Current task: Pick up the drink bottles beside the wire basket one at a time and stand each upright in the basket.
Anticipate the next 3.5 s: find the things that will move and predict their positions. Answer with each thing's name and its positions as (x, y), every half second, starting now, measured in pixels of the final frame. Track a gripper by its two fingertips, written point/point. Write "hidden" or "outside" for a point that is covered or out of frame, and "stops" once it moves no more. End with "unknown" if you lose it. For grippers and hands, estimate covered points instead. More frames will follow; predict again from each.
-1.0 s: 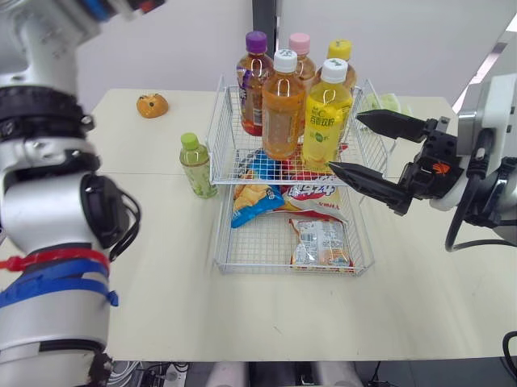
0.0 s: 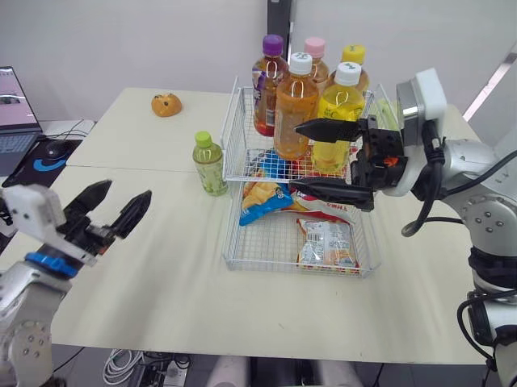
green tea bottle with green cap: (208, 164) (208, 164) (208, 164) (201, 144) (185, 62) (242, 63) (251, 103) (248, 105)
left gripper: (111, 181)/(150, 191) (166, 135)/(200, 146) (191, 126)/(218, 138) (193, 105)/(207, 111) (166, 2)/(181, 12) outside (254, 41)/(269, 59) (229, 19)/(250, 48)
right gripper: (295, 129)/(288, 183) (326, 123)/(311, 178) (340, 122)/(319, 176) (331, 120)/(310, 171) (332, 118)/(310, 167) (337, 118)/(312, 166) (344, 118)/(318, 166) (352, 114)/(326, 163)

